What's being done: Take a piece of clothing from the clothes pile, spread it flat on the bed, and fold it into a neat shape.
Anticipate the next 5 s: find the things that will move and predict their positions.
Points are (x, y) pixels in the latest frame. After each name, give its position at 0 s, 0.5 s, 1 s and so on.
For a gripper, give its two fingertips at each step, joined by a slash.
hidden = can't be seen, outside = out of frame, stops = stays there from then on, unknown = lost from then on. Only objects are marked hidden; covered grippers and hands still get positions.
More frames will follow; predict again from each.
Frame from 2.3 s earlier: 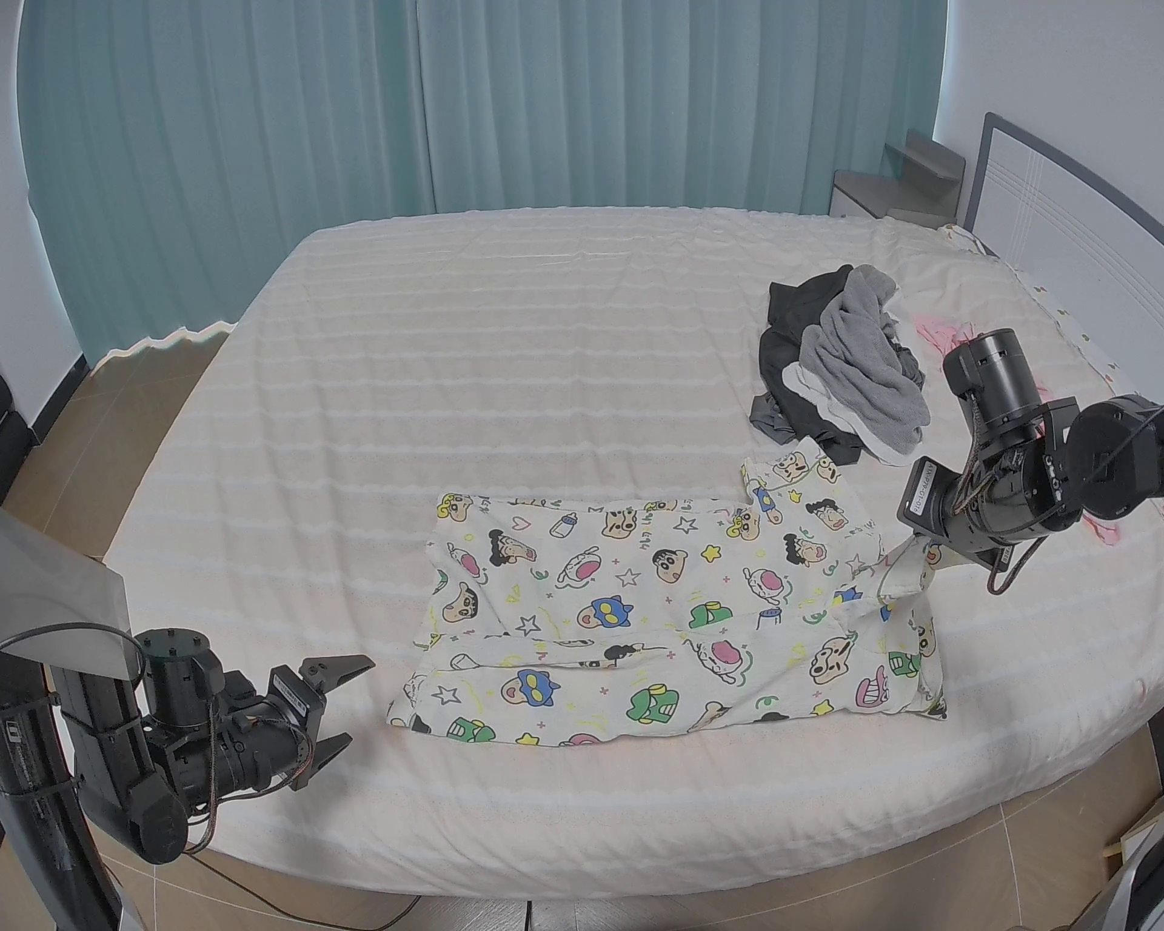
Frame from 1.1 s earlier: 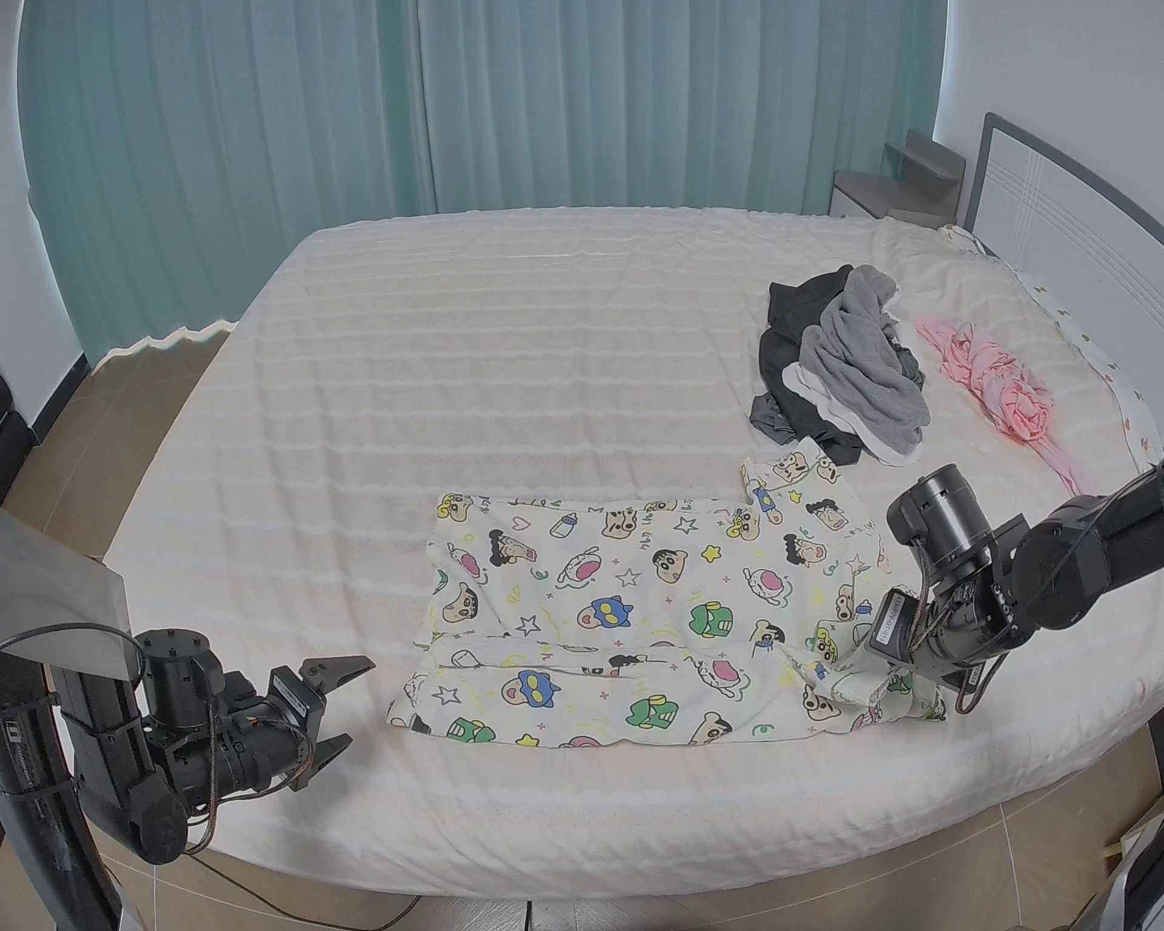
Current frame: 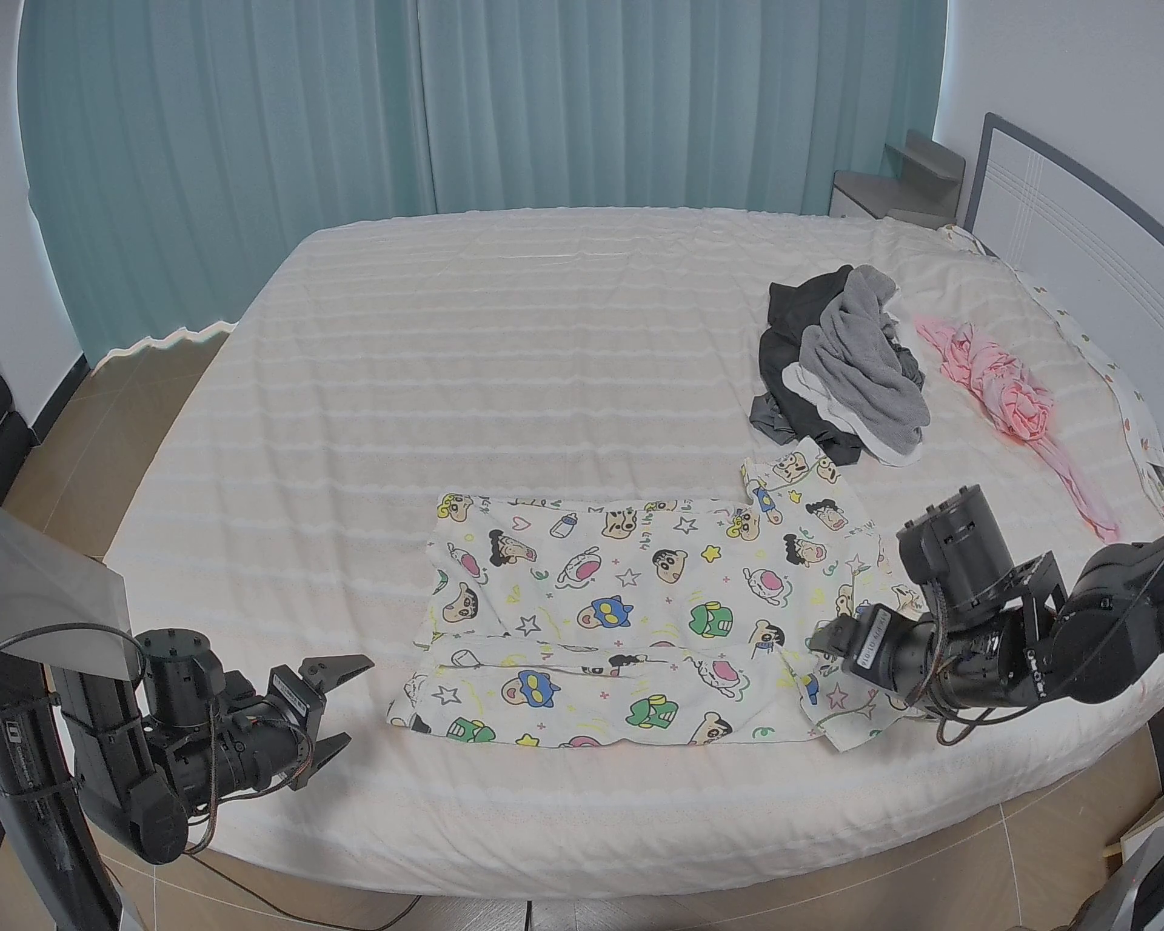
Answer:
robot's right gripper: (814, 634)/(898, 679) (710, 643)/(793, 689) (701, 628)/(777, 671) (715, 590)/(782, 637) (726, 571)/(793, 623) (835, 584)/(895, 639) (909, 607)/(959, 661) (893, 612)/(942, 637) (879, 620)/(928, 640) (900, 643)/(905, 646) (913, 657)/(915, 658)

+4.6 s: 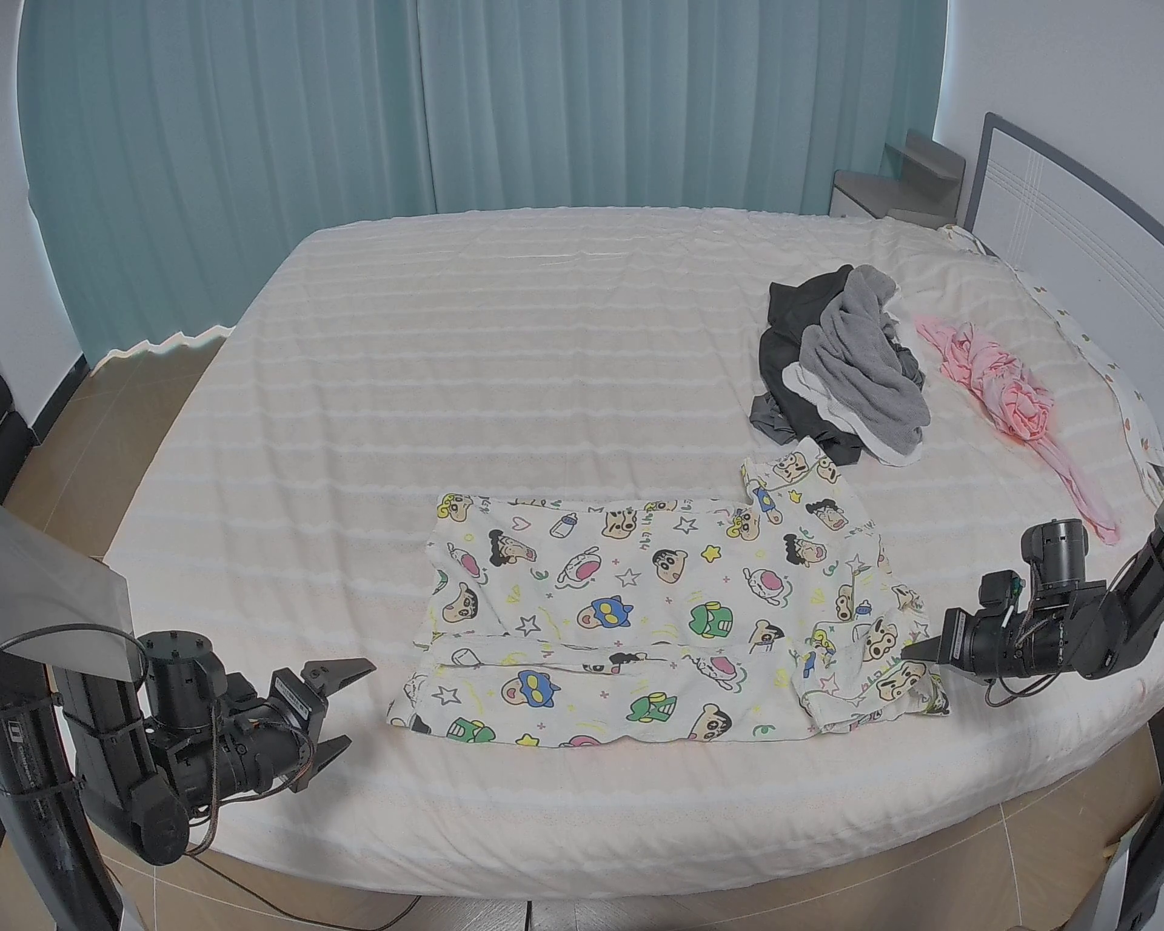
robot's right gripper: (903, 644)/(905, 645) (916, 664)/(919, 665) (900, 668)/(947, 678) (913, 618)/(965, 630) (855, 611)/(908, 634) (870, 656)/(919, 680) (884, 683)/(932, 703) (880, 650)/(927, 664) (791, 688)/(845, 695) (772, 713)/(826, 720) (793, 674)/(844, 685)

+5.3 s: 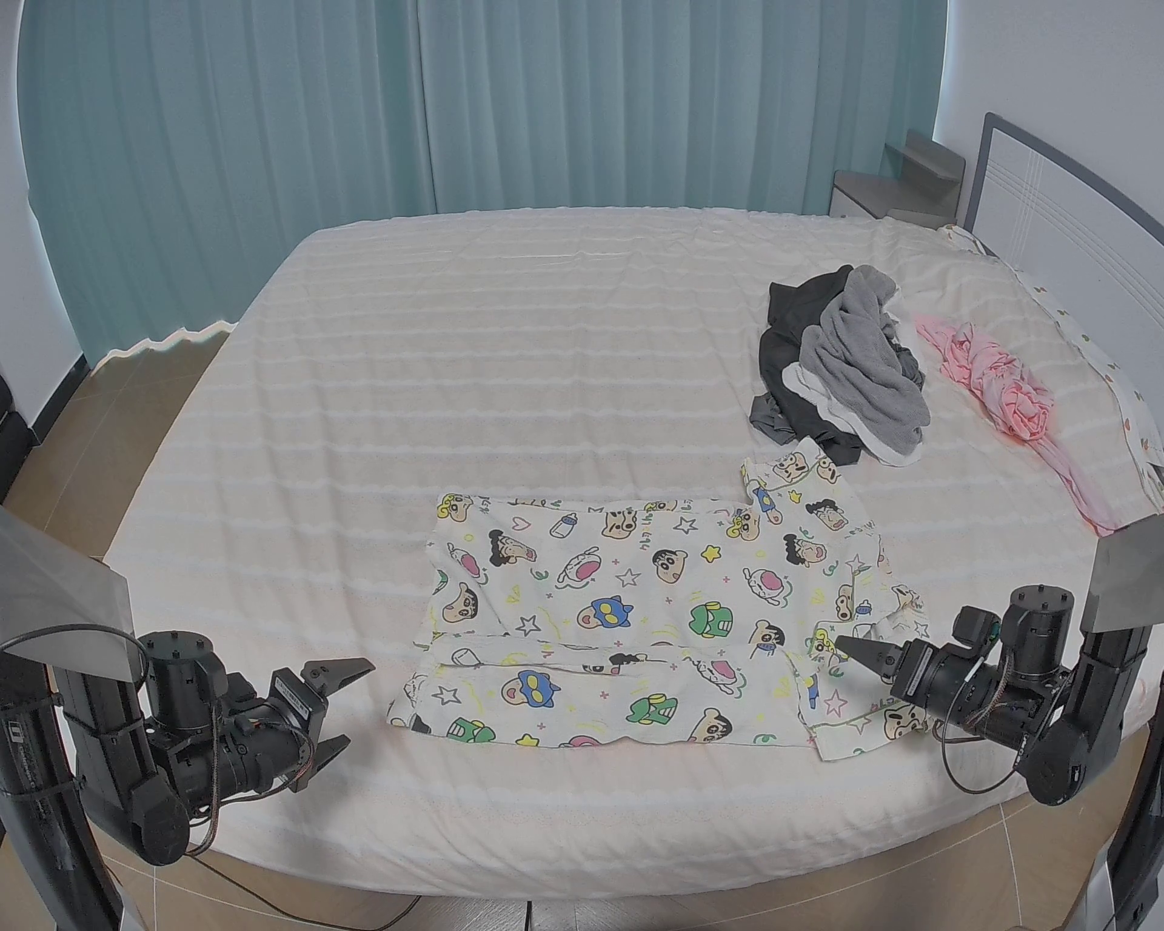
robot's left gripper: (345, 735)/(365, 664) (345, 735)/(365, 664) (346, 733)/(367, 662) (391, 690)/(443, 643) (465, 656)/(534, 606) (488, 669)/(556, 622) (458, 579)/(518, 526) (430, 584)/(492, 545) (411, 627)/(481, 614) (424, 645)/(493, 633) (450, 663)/(467, 660)
robot's right gripper: (839, 632)/(885, 654) (855, 662)/(901, 688) (877, 636)/(914, 673) (914, 599)/(942, 643) (915, 602)/(944, 645) (913, 607)/(942, 650) (911, 611)/(940, 654) (910, 614)/(939, 657) (905, 619)/(935, 661) (903, 623)/(933, 665) (899, 628)/(930, 669)

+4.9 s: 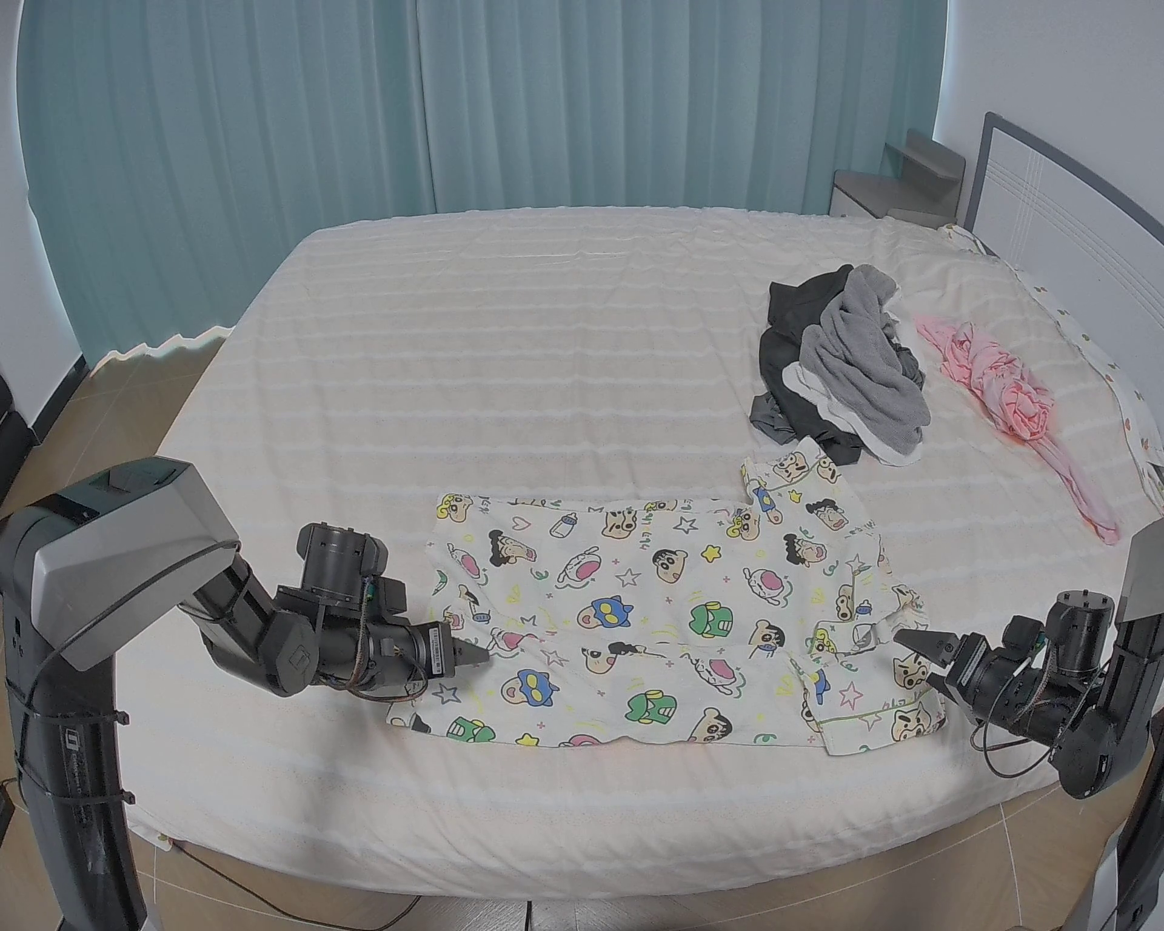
white cartoon-print shirt: (677, 618) (675, 620) (673, 620) (673, 620) (673, 620) (675, 656) (682, 729) (684, 735) stops
robot's left gripper: (440, 658)/(483, 651) (431, 674)/(434, 674) (421, 696)/(424, 695) (411, 699)/(437, 696) (375, 696)/(430, 645) (357, 671)/(406, 611) (362, 647)/(417, 598) (385, 629)/(453, 609) (413, 633)/(477, 616) (450, 632)/(453, 631) (430, 619)/(434, 618)
robot's right gripper: (899, 627)/(930, 669) (899, 628)/(929, 670) (897, 631)/(928, 673) (897, 631)/(928, 673) (899, 628)/(930, 670) (903, 617)/(934, 659) (910, 603)/(939, 645) (903, 611)/(933, 651) (887, 606)/(922, 642) (861, 574)/(908, 600) (830, 556)/(885, 570)

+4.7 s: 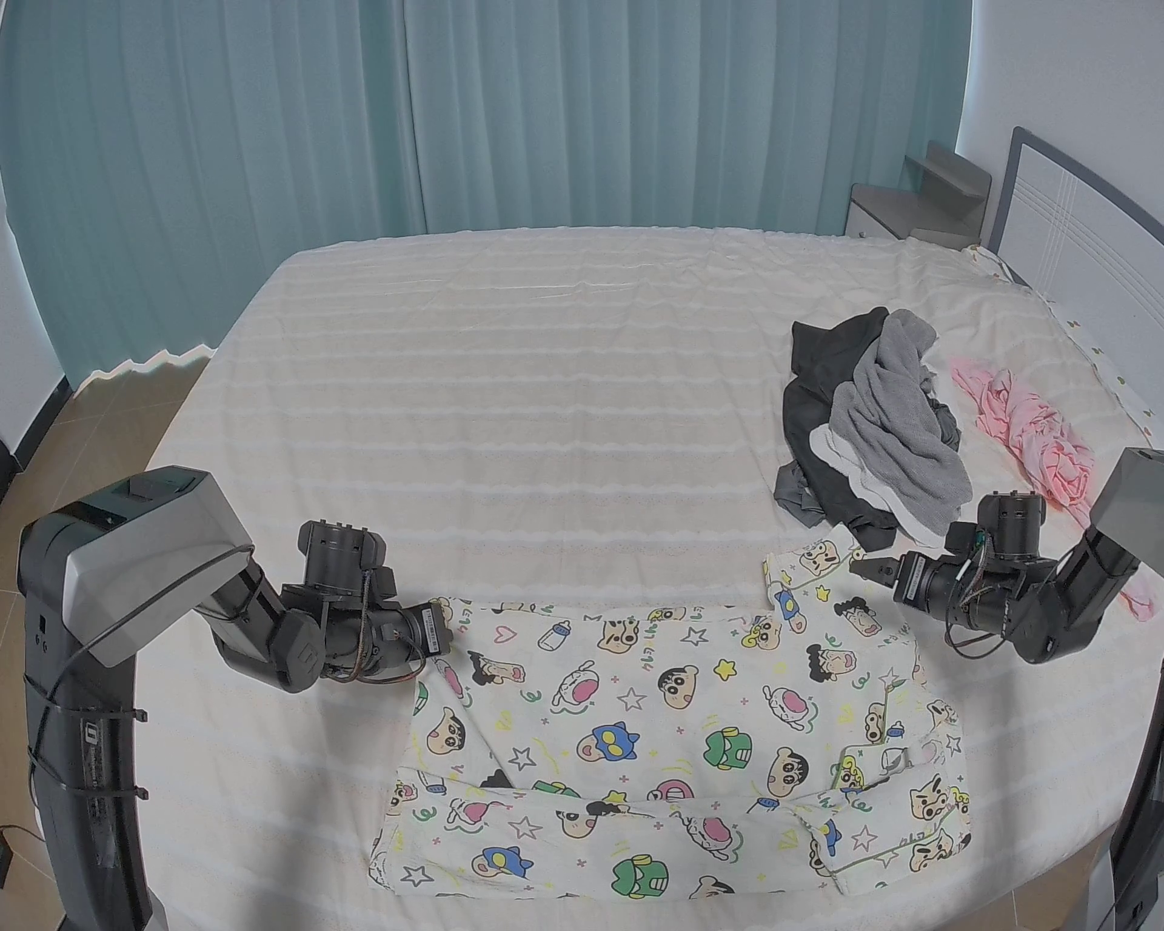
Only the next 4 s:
robot's left gripper: (440, 630)/(443, 629) (432, 614)/(436, 613) (437, 614)/(441, 613) (438, 614)/(441, 613) (437, 614)/(441, 613) (429, 603)/(433, 602) (422, 586)/(426, 585) stops
robot's right gripper: (852, 558)/(904, 580) (811, 568)/(867, 579) (808, 559)/(865, 571) (819, 561)/(876, 572) (824, 576)/(833, 577) (839, 557)/(842, 558) (854, 526)/(857, 526) (862, 521)/(865, 522) (879, 545)/(882, 546)

